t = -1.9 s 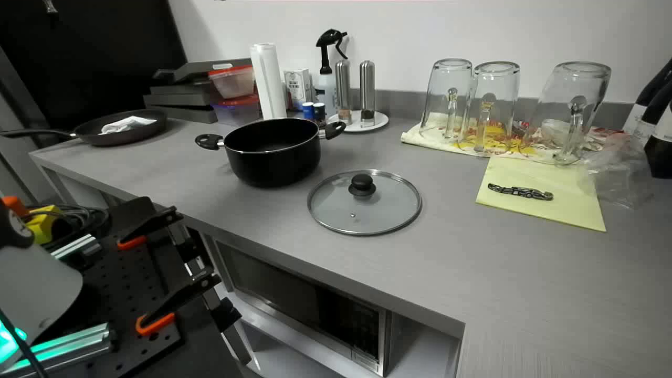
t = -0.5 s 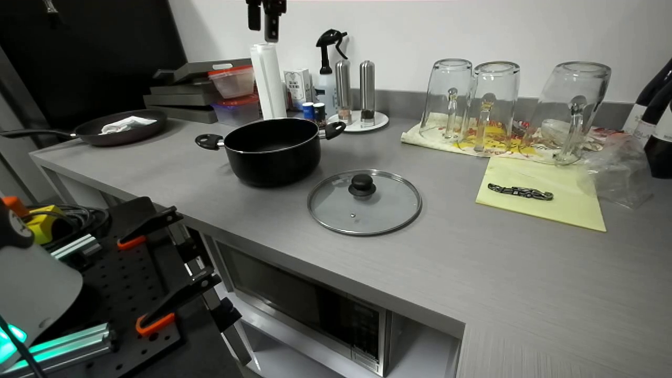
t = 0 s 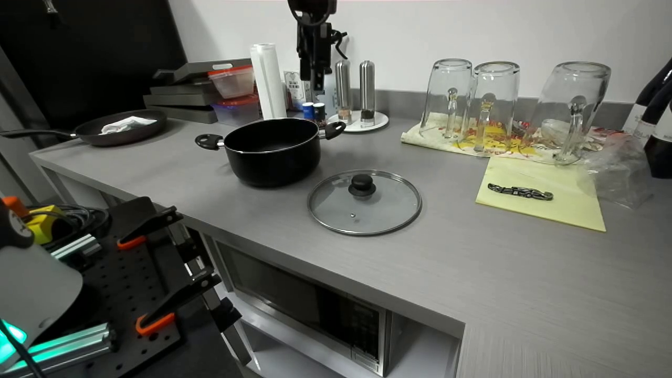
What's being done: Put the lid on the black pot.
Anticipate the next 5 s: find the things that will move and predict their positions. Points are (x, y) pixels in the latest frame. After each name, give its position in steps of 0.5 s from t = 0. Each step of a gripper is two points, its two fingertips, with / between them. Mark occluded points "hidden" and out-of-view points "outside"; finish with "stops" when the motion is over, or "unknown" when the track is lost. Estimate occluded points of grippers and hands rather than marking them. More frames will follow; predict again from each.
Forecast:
glass lid with black knob: (364, 201) (364, 201) (364, 201) (364, 201) (364, 201) (364, 201) (365, 200) (371, 191) (387, 163) (383, 123) (344, 94)
gripper: (318, 94)/(307, 82) (348, 135)/(341, 121) (360, 163)/(356, 147) (370, 178)/(367, 162) (370, 186)/(368, 169) (367, 193)/(367, 176) (368, 189)/(369, 180) (370, 188)/(370, 178) (393, 155)/(391, 146) (392, 108)/(387, 102) (351, 77)/(344, 75)

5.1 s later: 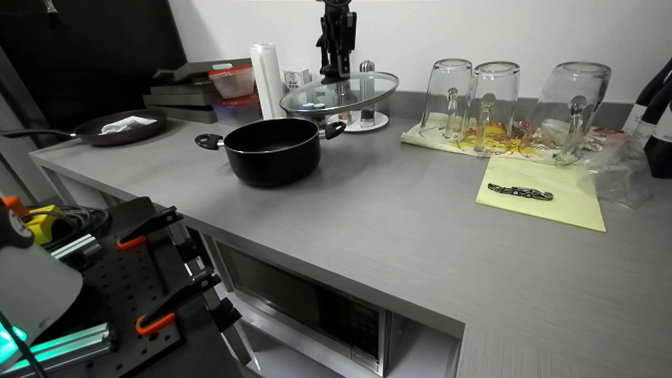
glass lid with black knob: (339, 92) (312, 98) (291, 111) (284, 120) (278, 129) (275, 131) (272, 131) stops
gripper: (346, 76)/(339, 74) (320, 83)/(311, 81) (300, 98)/(291, 96) (294, 108)/(284, 106) (287, 118)/(278, 117) (282, 118)/(272, 116) (279, 119)/(269, 118) (279, 119)/(269, 118) (277, 118)/(266, 116) stops

